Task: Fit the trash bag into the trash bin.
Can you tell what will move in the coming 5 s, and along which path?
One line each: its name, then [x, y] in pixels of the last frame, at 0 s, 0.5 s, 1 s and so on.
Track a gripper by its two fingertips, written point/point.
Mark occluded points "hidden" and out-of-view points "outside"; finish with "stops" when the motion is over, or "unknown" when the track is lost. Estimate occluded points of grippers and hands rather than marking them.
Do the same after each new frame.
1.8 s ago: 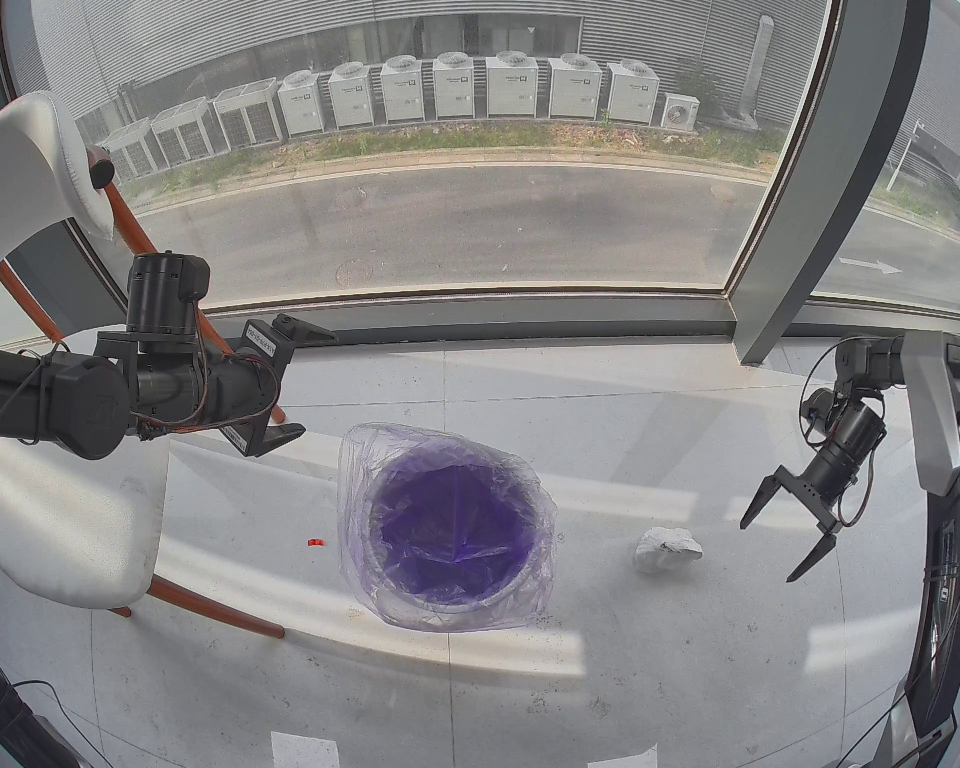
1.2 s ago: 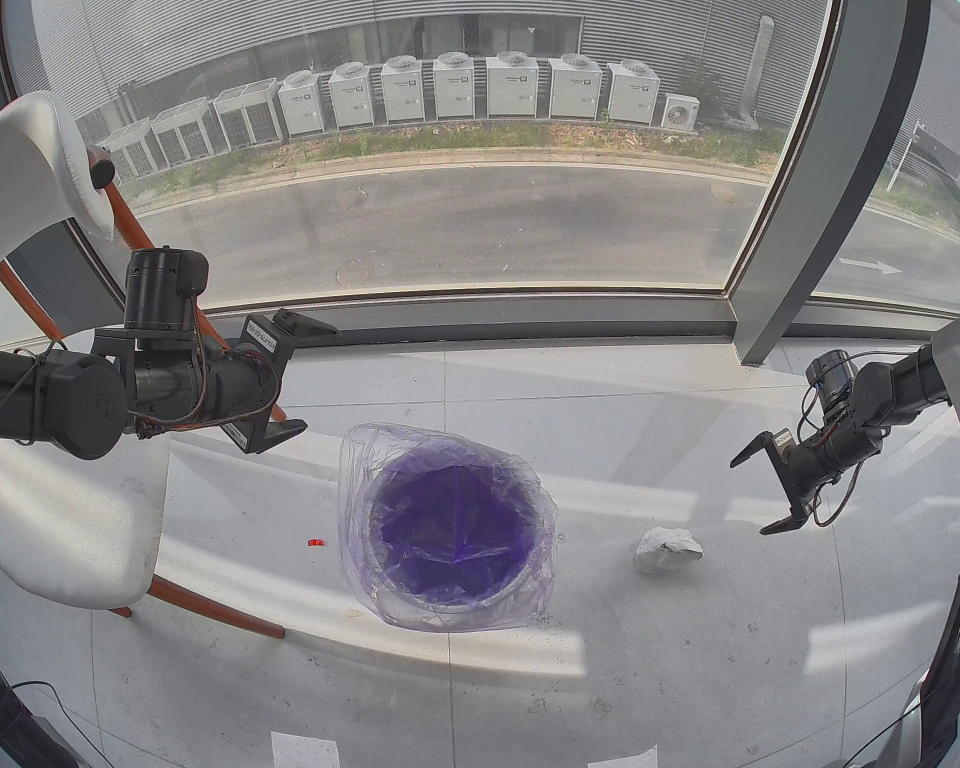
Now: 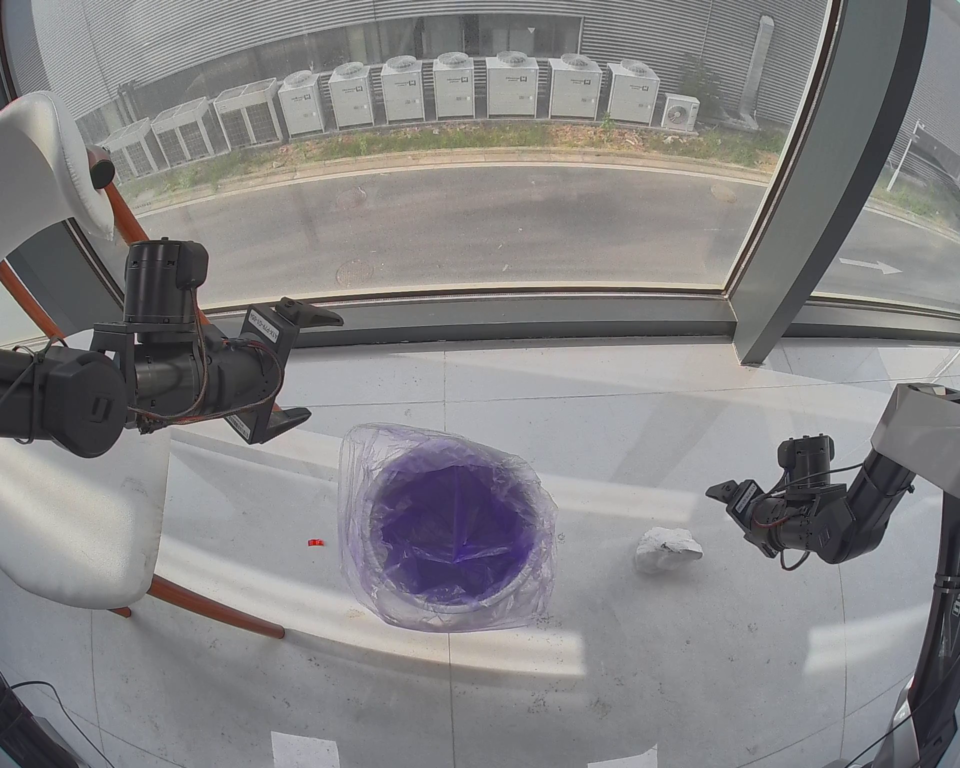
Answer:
crumpled white paper: [667, 551] [667, 551] [667, 551] [667, 551] [667, 547] [661, 522] [661, 518] [665, 525] [668, 529] stops
purple trash bag: [449, 528] [449, 528] [449, 528] [449, 528] [449, 524] [449, 491] [449, 477] stops
robot's right gripper: [711, 495]/[746, 537] [695, 536]/[741, 521] [684, 559]/[722, 534] [685, 556]/[721, 532] [681, 550]/[717, 525] [674, 534]/[711, 510] [663, 545]/[699, 520] [671, 603]/[680, 597] [731, 632]/[735, 631] [710, 611]/[747, 602] [742, 558]/[780, 544]

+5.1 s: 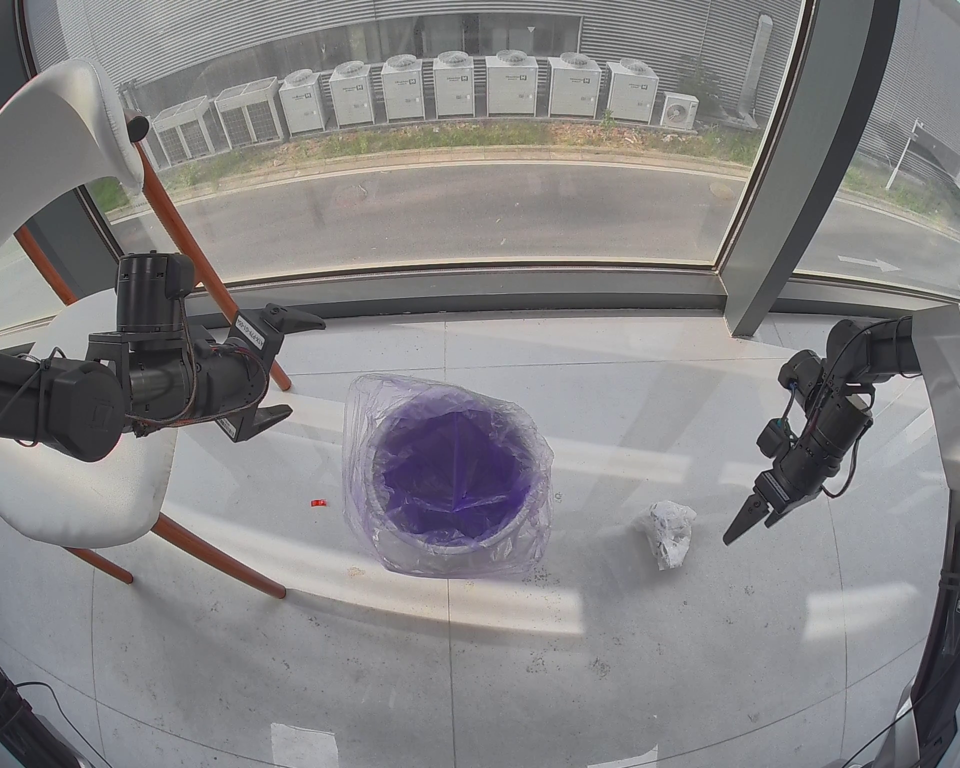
crumpled white paper: [670, 533] [670, 533] [670, 533] [670, 533] [669, 534] [663, 536] [680, 464] [569, 431] [492, 478] [466, 511] [461, 483]
robot's left gripper: [291, 409]/[322, 329] [291, 410]/[322, 330] [290, 413]/[322, 333] [292, 414]/[323, 335] [292, 415]/[323, 336] [293, 419]/[325, 340] [294, 420]/[326, 343] [292, 416]/[325, 338] [290, 415]/[323, 338] [287, 414]/[320, 337] [280, 384]/[310, 305]
robot's right gripper: [732, 546]/[771, 529] [691, 481]/[734, 458] [668, 503]/[710, 481] [659, 516]/[701, 496] [651, 521]/[692, 502] [663, 525]/[676, 519] [683, 472]/[688, 469] [580, 384]/[588, 382] [485, 457]/[492, 454] [441, 539]/[496, 526] [488, 381]/[549, 383]

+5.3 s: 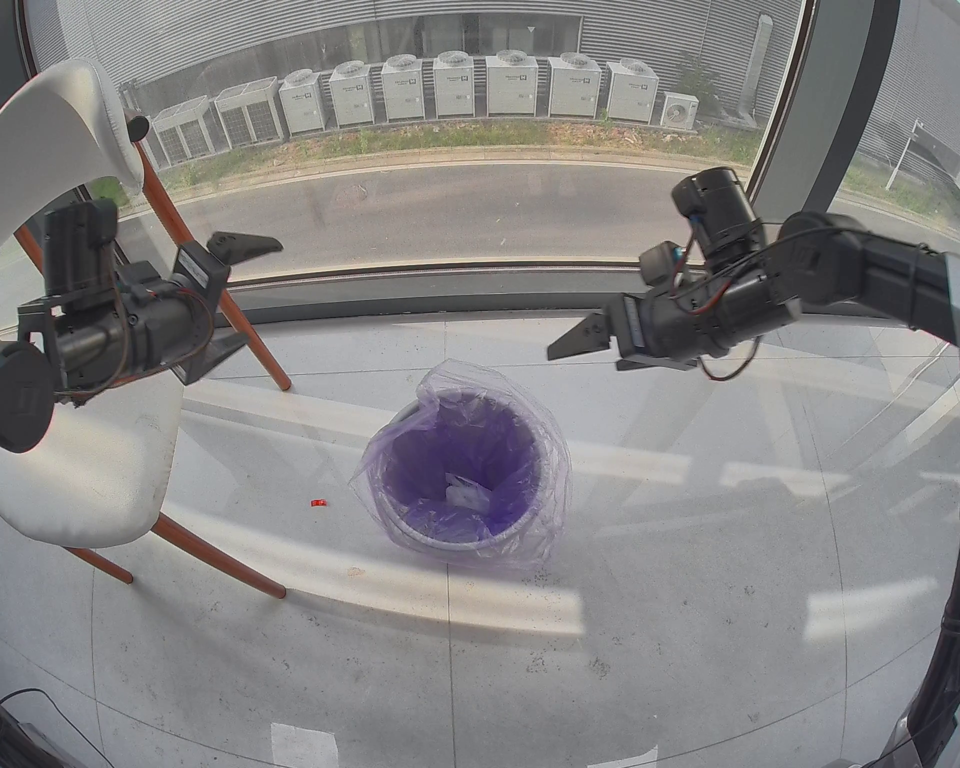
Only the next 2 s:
robot's left gripper: [252, 340]/[280, 254] [128, 351]/[162, 274] [65, 457]/[95, 419] [40, 575]/[94, 595] [67, 639]/[149, 702]
robot's right gripper: [546, 357]/[612, 366] [802, 353]/[858, 375] [900, 439]/[935, 432] [923, 565]/outside [930, 614]/outside

